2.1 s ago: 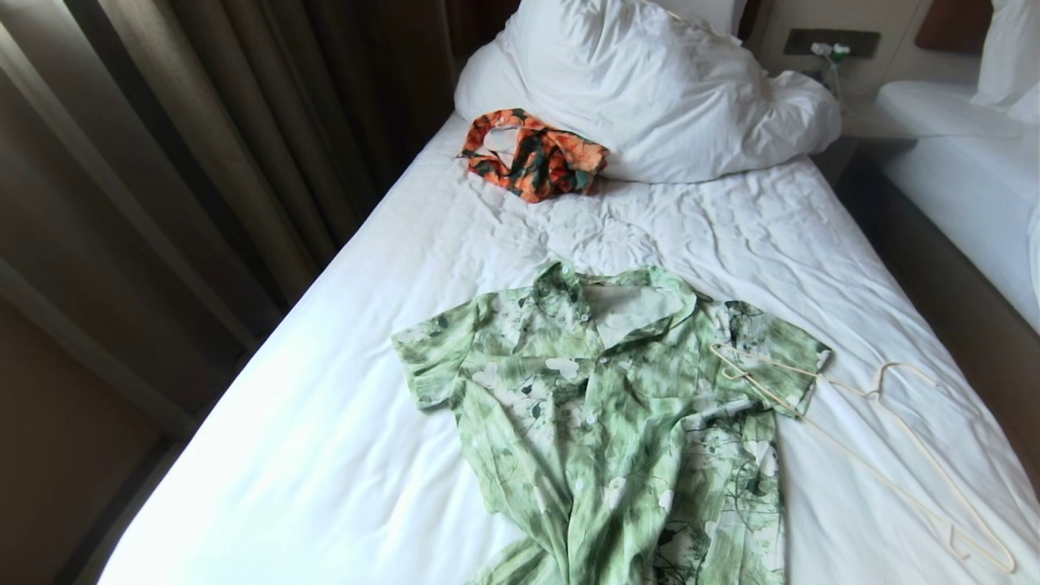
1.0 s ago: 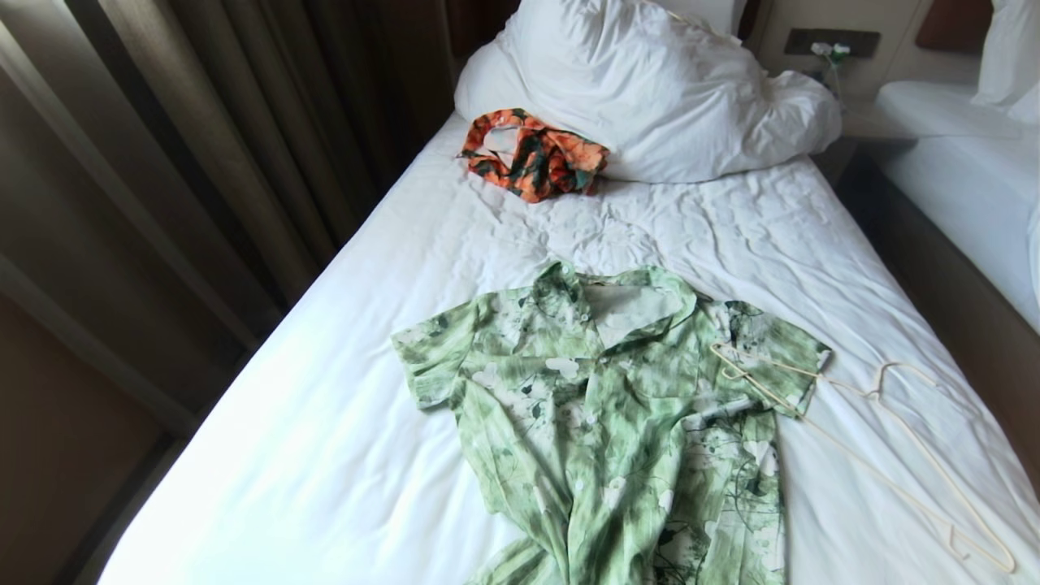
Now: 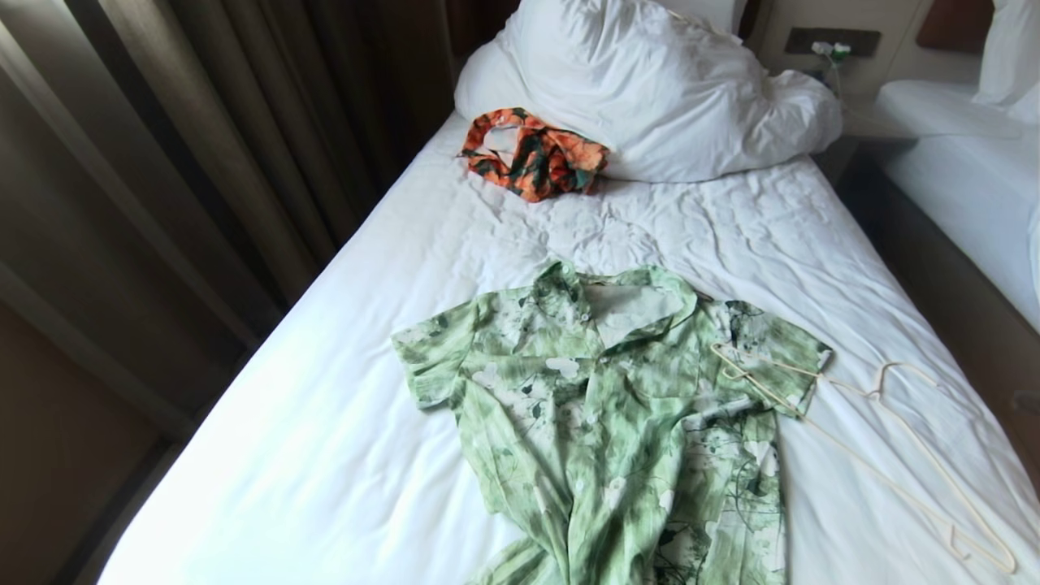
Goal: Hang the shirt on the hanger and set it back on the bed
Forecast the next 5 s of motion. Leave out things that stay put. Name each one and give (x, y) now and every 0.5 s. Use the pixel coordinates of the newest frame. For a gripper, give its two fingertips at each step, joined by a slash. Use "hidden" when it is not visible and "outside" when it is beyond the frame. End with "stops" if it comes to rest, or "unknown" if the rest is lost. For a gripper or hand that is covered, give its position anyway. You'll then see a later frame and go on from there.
robot's right gripper: (1005, 403)/(1007, 403) (885, 418)/(886, 419) (920, 454)/(922, 455) (943, 470)/(955, 482) (922, 444)/(937, 471) (912, 431)/(915, 463) (898, 432)/(896, 462) (878, 434)/(878, 460) (852, 436)/(855, 455) (851, 440)/(853, 451) (853, 442)/(854, 442)

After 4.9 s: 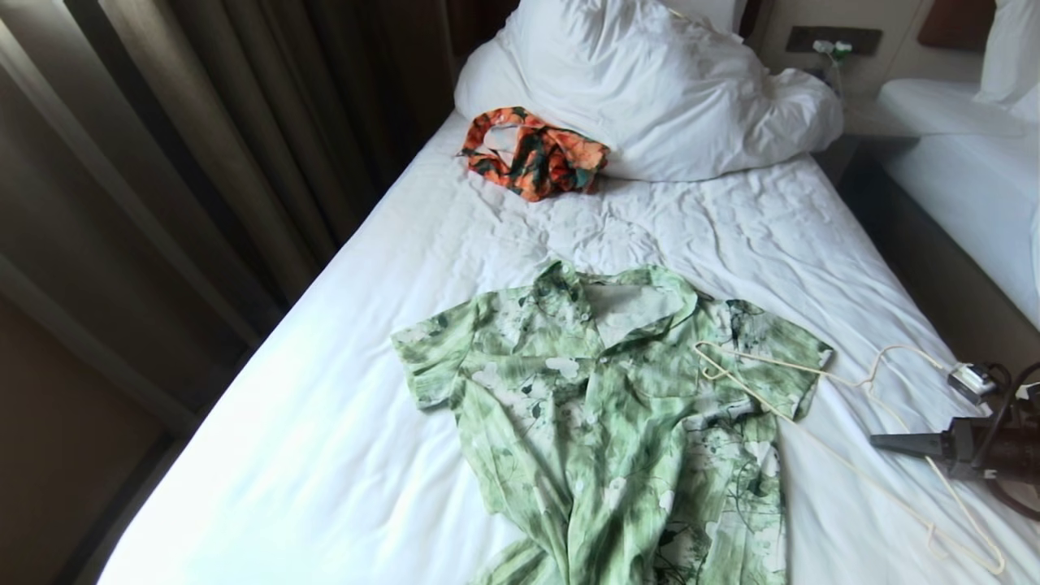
cream wire hanger: (863, 435) (868, 401) (874, 362) (883, 324) (899, 286) (896, 268) (867, 270) (831, 282) (817, 319) (817, 356) (836, 357)
robot's right gripper: (853, 443)/(853, 444) (860, 420)/(860, 421) (863, 378)/(863, 378) (884, 336)/(884, 336) (911, 315)/(910, 313) (916, 304)/(915, 301) (887, 294)/(886, 291) (849, 306)/(847, 303) (838, 352)/(836, 349) (833, 386)/(832, 383) (847, 385)/(845, 382)

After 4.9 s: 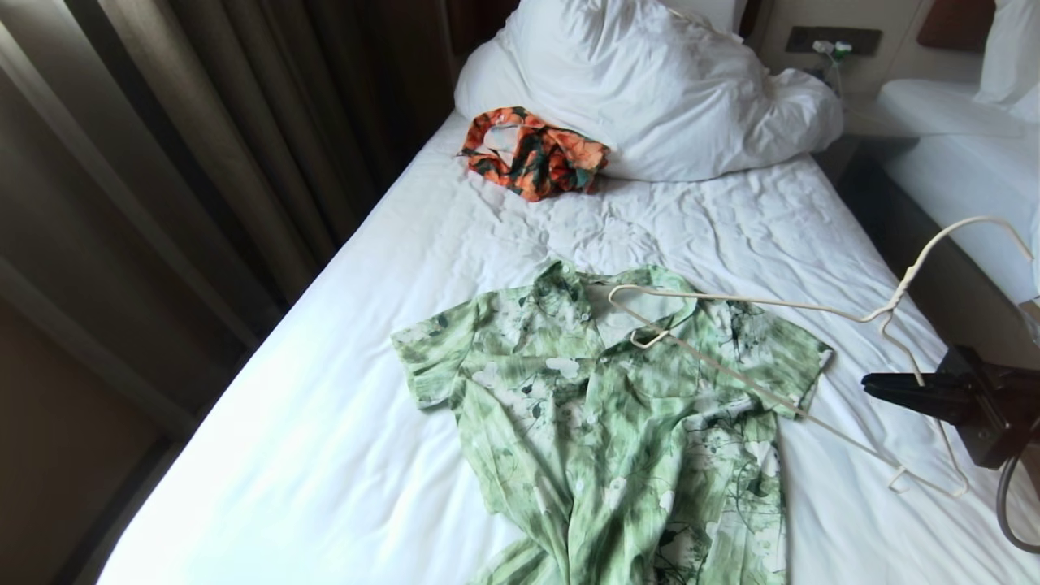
cream wire hanger: (835, 357) (841, 354) (865, 330) (911, 304) (939, 291) (958, 295) (972, 295) (987, 291) stops
robot's left gripper: outside (71, 525)/(73, 526) (302, 401)/(303, 401) (487, 365)/(488, 365) (564, 323)/(565, 323) (579, 295)/(580, 295) (564, 299)/(575, 302) (566, 310)/(606, 321) (555, 318)/(604, 334) (571, 326)/(586, 332) (573, 319)/(574, 319)
robot's right gripper: (846, 385)/(844, 382) (852, 383)/(851, 380) (872, 355)/(871, 353) (918, 328)/(918, 327) (946, 314)/(946, 313) (962, 320)/(961, 319) (978, 321)/(977, 319) (997, 317)/(997, 315) stops

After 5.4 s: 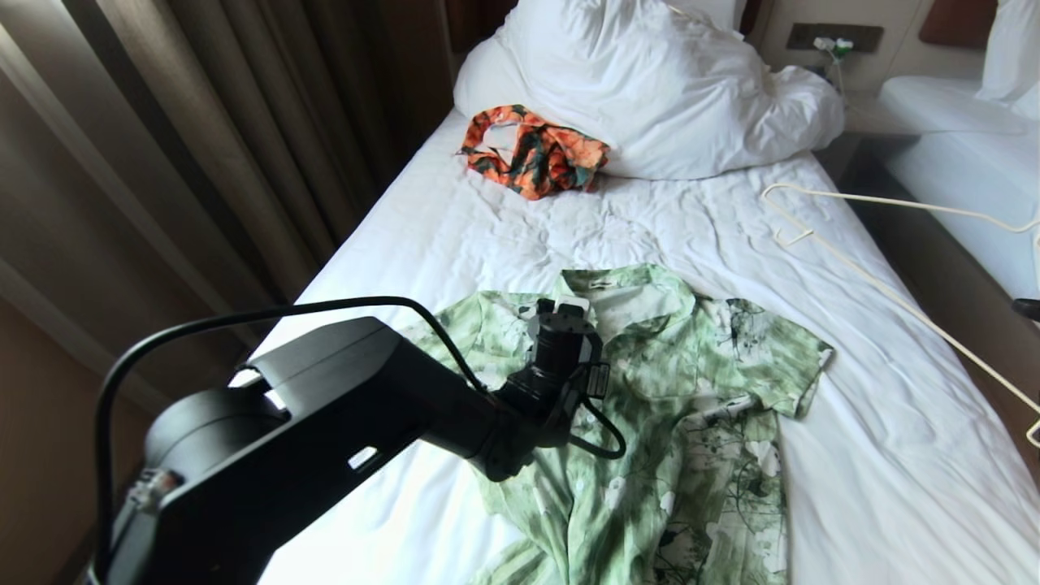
green floral shirt: (619, 432) (617, 444) (615, 455) stops
robot's left gripper: (577, 351)/(579, 351) (576, 409)/(577, 409) (555, 505)/(556, 505) (542, 501)/(572, 511) (550, 433)/(618, 452) (558, 413)/(634, 431) (552, 440)/(638, 455) (564, 432)/(651, 441) (555, 430)/(638, 435) (534, 418)/(610, 418) (555, 416)/(585, 416)

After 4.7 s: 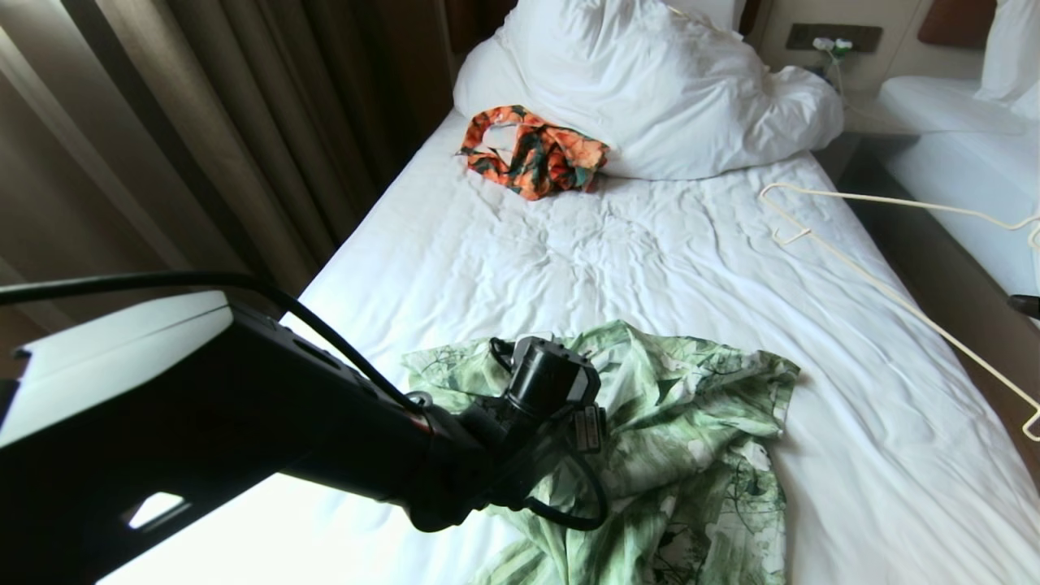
green floral shirt: (614, 460) (614, 460) (614, 457) (614, 452) (614, 444) (614, 439) (616, 439) (620, 443) (627, 450) (634, 460) (637, 469)
cream wire hanger: (986, 276) (983, 276) (956, 276) (908, 309) (855, 357) (794, 377) (757, 383) (733, 382) (706, 383) (678, 391) (659, 400)
robot's left gripper: (539, 417)/(603, 416) (568, 414)/(570, 414) (564, 388)/(566, 388) (545, 354)/(547, 354) (544, 324)/(547, 324) (553, 302)/(556, 302) (604, 301)/(607, 301) (657, 290)/(661, 290) (760, 326)/(764, 327) (851, 369)/(858, 370) (906, 441)/(914, 444)
robot's right gripper: (993, 304)/(992, 303) (992, 303)/(992, 302) (972, 303)/(971, 301) (914, 332)/(913, 330) (871, 390)/(869, 388) (799, 410)/(798, 408) (762, 410)/(762, 408) (746, 411)/(745, 409) (725, 409)/(724, 407) (686, 435)/(685, 432) (686, 459)/(684, 454)

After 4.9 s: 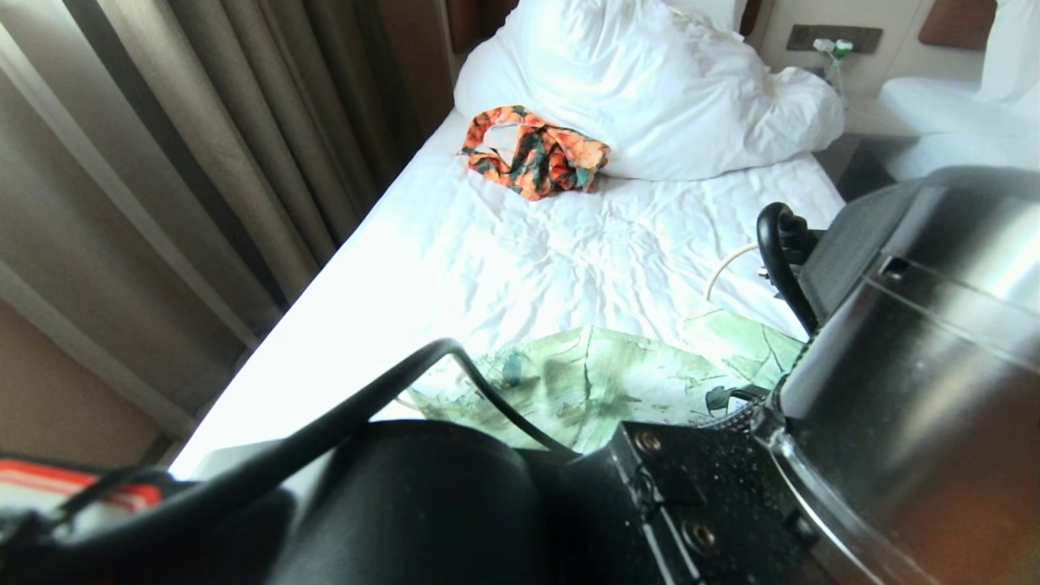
green floral shirt: (637, 468) (637, 478) (637, 480) (634, 481) (634, 479) (627, 463) (603, 444) (572, 452) (553, 463) (548, 472) (553, 477)
cream wire hanger: (658, 397) (663, 418) (657, 418) (652, 419) (656, 415) (644, 393) (606, 362) (546, 377) (519, 393) (517, 404) (525, 410)
robot's left gripper: (906, 436)/(914, 439) (875, 451)/(881, 454) (869, 476)/(875, 479) (832, 462)/(935, 510) (780, 425)/(968, 510) (502, 269)/(618, 293) (335, 233)/(339, 234) (288, 248)/(298, 256) (349, 322)/(381, 441) (389, 322)/(432, 466) (442, 330)/(493, 475)
robot's right gripper: (685, 454)/(683, 450) (687, 479)/(685, 474) (677, 468)/(675, 463) (669, 470)/(668, 465) (670, 464)/(669, 460) (668, 443)/(667, 439) (631, 424)/(629, 419) (571, 441)/(570, 436) (565, 470)/(563, 465) (568, 477)/(567, 471) (576, 484)/(574, 478)

